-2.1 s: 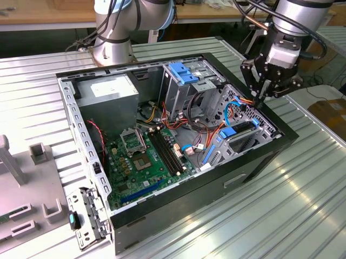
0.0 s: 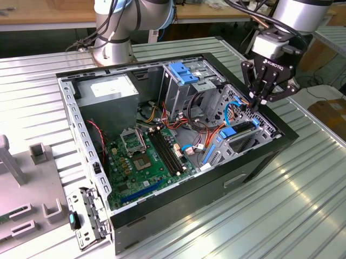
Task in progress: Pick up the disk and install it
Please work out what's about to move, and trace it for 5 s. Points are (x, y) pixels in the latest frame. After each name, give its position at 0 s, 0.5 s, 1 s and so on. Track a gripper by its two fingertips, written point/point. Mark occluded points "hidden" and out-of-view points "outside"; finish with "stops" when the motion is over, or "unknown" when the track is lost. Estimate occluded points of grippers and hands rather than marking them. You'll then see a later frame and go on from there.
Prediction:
black SATA power connector: (251, 111) (251, 112) (251, 113) (251, 115) (248, 117) (246, 118) (245, 119) (245, 119) (245, 120) stops
gripper: (255, 106)/(258, 108) (254, 107)/(256, 109) (253, 109)/(255, 110) (255, 111)/(257, 113) (253, 113)/(255, 115) (252, 114)/(254, 117) (250, 116)/(252, 118) (250, 116)/(252, 118) stops

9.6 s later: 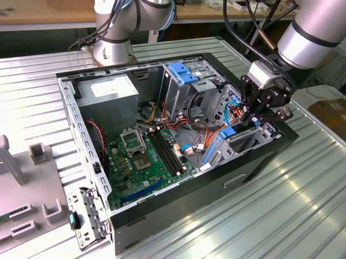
gripper: (246, 119)/(248, 121) (245, 117)/(249, 122) (247, 114)/(251, 118) (249, 116)/(249, 116) (249, 116)/(249, 116) (249, 116)/(249, 116) (249, 116)/(249, 116) (250, 112)/(251, 112) (253, 105)/(253, 105) (250, 103)/(250, 103) (246, 98)/(250, 103)

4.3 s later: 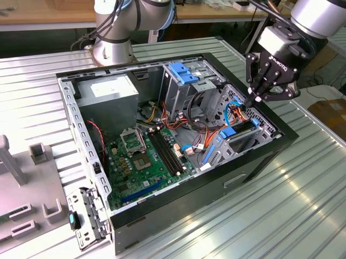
blue SATA cable connector: (243, 107) (243, 108) (242, 108) (242, 108) (242, 108) (242, 110) (242, 114) (241, 116) stops
gripper: (250, 103)/(250, 103) (246, 99)/(250, 103) (245, 99)/(250, 104) (244, 102)/(250, 108) (246, 105)/(248, 107) (246, 106)/(248, 108) (247, 110)/(248, 112) (245, 115)/(247, 117) (245, 114)/(247, 116) (246, 115)/(247, 117) (246, 117)/(248, 119)

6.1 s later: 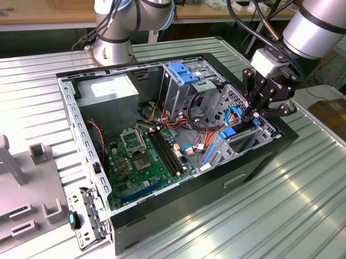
blue SATA cable connector: (242, 119) (242, 120) (241, 121) (241, 122) (241, 122) (241, 122) (240, 122) (240, 124) stops
gripper: (247, 116)/(249, 118) (247, 116)/(249, 118) (246, 116)/(247, 118) (246, 118)/(247, 120) (245, 118)/(247, 120) (245, 118)/(247, 120) (245, 118)/(246, 121) (245, 119)/(246, 121) (244, 120)/(245, 122) stops

